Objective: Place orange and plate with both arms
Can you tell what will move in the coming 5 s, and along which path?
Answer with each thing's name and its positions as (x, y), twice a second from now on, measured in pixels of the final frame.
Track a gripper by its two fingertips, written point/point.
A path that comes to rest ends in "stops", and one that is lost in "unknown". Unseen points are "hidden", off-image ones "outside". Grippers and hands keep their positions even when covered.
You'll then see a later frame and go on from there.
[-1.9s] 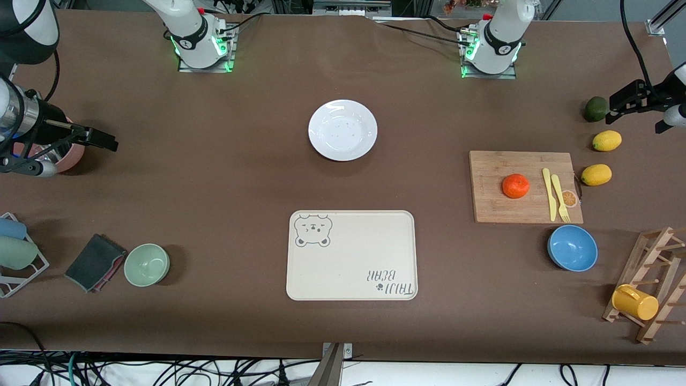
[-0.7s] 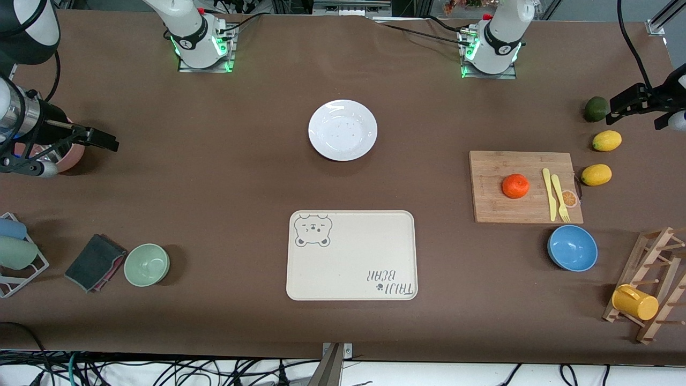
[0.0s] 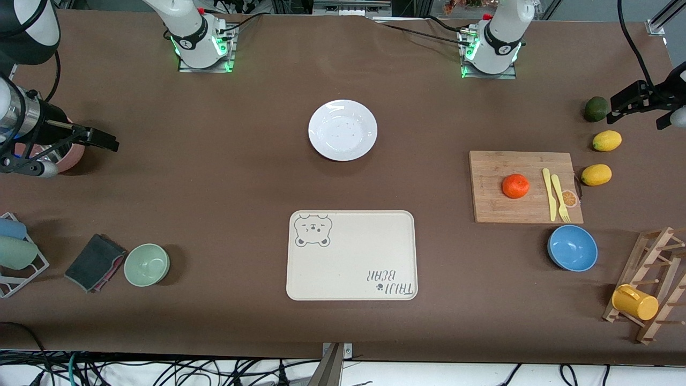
robot's left gripper: (610, 120)/(656, 125) (609, 120)/(655, 125) (607, 122)/(652, 127) (607, 122)/(652, 127) (607, 122)/(652, 128) (606, 123)/(652, 128) (603, 127)/(647, 132) (585, 163)/(626, 168) (549, 193)/(582, 198) (517, 201)/(546, 200) (512, 192)/(540, 190)

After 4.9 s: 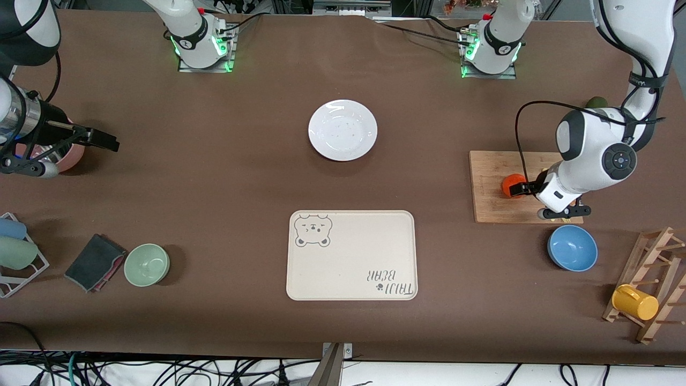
orange: (516, 186) (516, 186) (516, 186) (515, 188) (479, 181) (427, 165) (379, 144) (343, 127) stops
robot's left gripper: (513, 193)/(540, 191) (509, 190)/(536, 188) (505, 190)/(530, 187) (505, 192)/(525, 190) (483, 190)/(506, 190) (407, 165)/(429, 166) (358, 150)/(379, 149) (331, 125)/(351, 121) (336, 125)/(355, 120) (356, 147)/(381, 136) (485, 157)/(518, 152)
robot's right gripper: (79, 140)/(116, 147) (79, 140)/(116, 147) (79, 140)/(116, 147) (79, 140)/(116, 147) (79, 139)/(116, 147) (79, 139)/(116, 147) (79, 139)/(116, 147) (79, 140)/(116, 147) (115, 151)/(150, 154) (191, 160)/(221, 159) (245, 154)/(270, 154)

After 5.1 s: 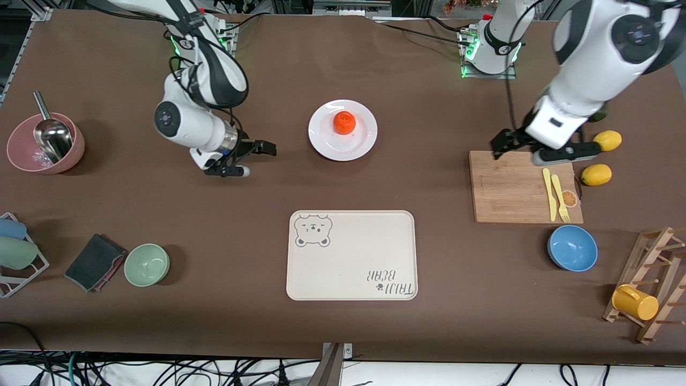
orange: (344, 122) (344, 122) (344, 122) (344, 122) (344, 122) (344, 122) (358, 133) (359, 135) (361, 146) (360, 160) (361, 169)
white plate: (343, 130) (343, 130) (343, 130) (343, 130) (343, 130) (343, 130) (348, 131) (348, 131) (350, 141) (350, 153) (350, 160)
robot's left gripper: (496, 155)/(531, 151) (576, 121)/(617, 120) (583, 119)/(625, 118) (601, 136)/(645, 133) (603, 136)/(647, 132) (604, 136)/(648, 133) (601, 135)/(644, 132) stops
robot's right gripper: (249, 152)/(273, 153) (267, 147)/(289, 146) (280, 144)/(301, 138) (290, 140)/(310, 134) (300, 143)/(320, 137) (308, 142)/(322, 136) (316, 140)/(317, 139) (316, 140)/(318, 140) (315, 145)/(317, 144) (317, 155)/(318, 155) (318, 160)/(319, 160)

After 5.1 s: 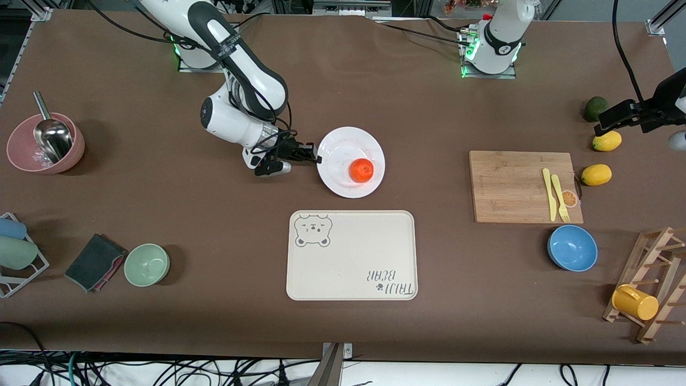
orange: (361, 170) (364, 176) (370, 196) (370, 232) (360, 259) stops
white plate: (350, 162) (354, 168) (359, 186) (359, 220) (352, 249) (351, 251) stops
robot's left gripper: (598, 131)/(641, 128) (598, 131)/(641, 128) (593, 137)/(637, 135) (599, 142)/(643, 140) stops
robot's right gripper: (318, 161)/(319, 160) (320, 163)/(321, 163) (322, 178)/(323, 178) (322, 216)/(323, 216) (315, 239)/(316, 239) (316, 245)/(316, 245) (309, 246)/(318, 247) (289, 256)/(303, 256) (240, 227)/(258, 219) (170, 189)/(192, 177) (121, 160)/(151, 148)

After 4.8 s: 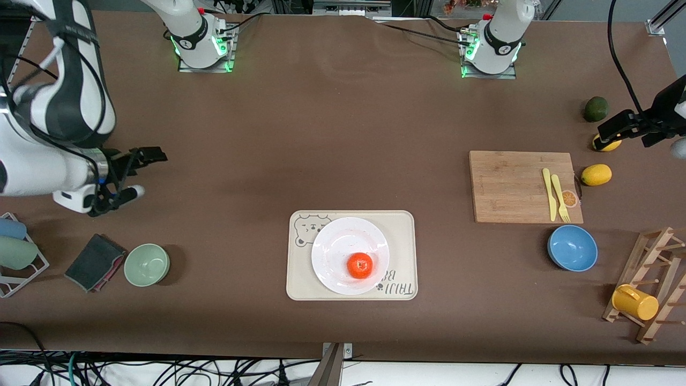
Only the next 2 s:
robot's right gripper: (136, 170)/(164, 157) (99, 141)/(136, 136) (87, 134)/(126, 135) (66, 136)/(105, 140) (62, 136)/(102, 140)

